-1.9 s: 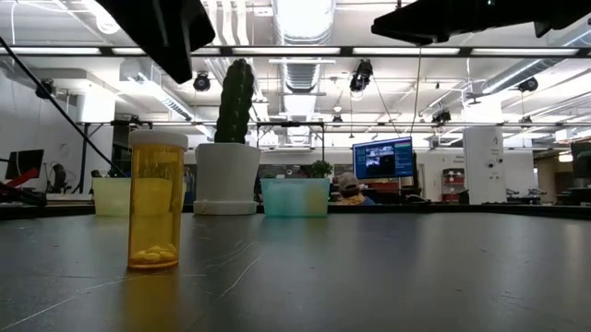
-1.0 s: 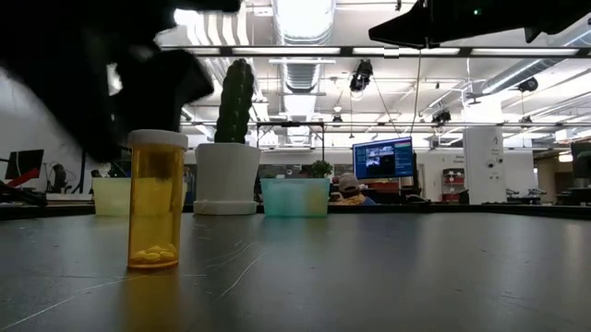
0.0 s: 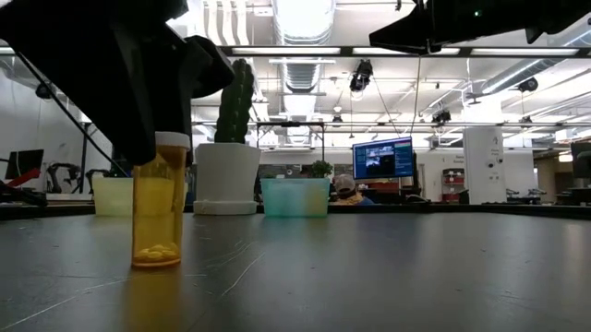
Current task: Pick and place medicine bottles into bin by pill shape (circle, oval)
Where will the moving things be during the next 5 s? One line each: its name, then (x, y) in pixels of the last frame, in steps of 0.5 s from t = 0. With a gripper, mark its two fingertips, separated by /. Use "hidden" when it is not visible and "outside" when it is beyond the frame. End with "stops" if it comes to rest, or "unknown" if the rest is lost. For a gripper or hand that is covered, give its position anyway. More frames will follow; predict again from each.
amber pill bottle with white cap: (160, 199) (166, 130) (173, 61) (165, 71) (158, 80) (150, 114) (147, 141) (148, 160) (147, 171) (147, 181) (146, 191)
left gripper: (142, 165)/(179, 167) (157, 109)/(179, 107) (172, 53)/(178, 47) (162, 63)/(171, 59) (152, 74)/(164, 70) (144, 105)/(157, 105) (140, 131)/(155, 132) (140, 149)/(156, 150) (142, 160)/(157, 160) (144, 169)/(158, 167) (146, 178)/(160, 175)

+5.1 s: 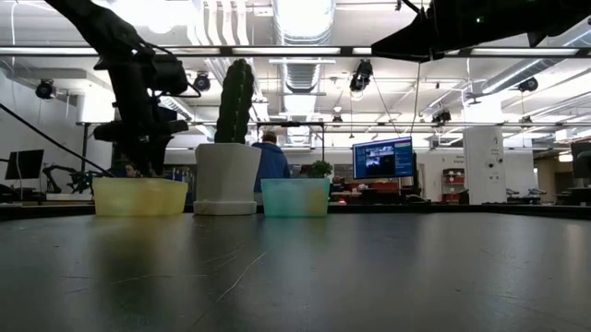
amber pill bottle with white cap: (146, 193) (144, 205) stops
left gripper: (146, 180)/(160, 176) (174, 124)/(185, 115) (183, 37)/(184, 18) (151, 27)/(154, 16) (150, 31)/(146, 24) (131, 23)/(129, 18) (121, 23)/(120, 20) (124, 36)/(123, 32) (127, 48)/(126, 44) (128, 58)/(127, 53) (127, 66)/(126, 61)
right gripper: (371, 47)/(373, 52) (371, 49)/(373, 53) (373, 58)/(375, 62) (384, 86)/(385, 92) (401, 101)/(401, 110) (416, 83)/(415, 92) (430, 74)/(428, 82) (440, 78)/(439, 85) (450, 82)/(449, 87) (454, 85)/(453, 90) (454, 88)/(453, 92)

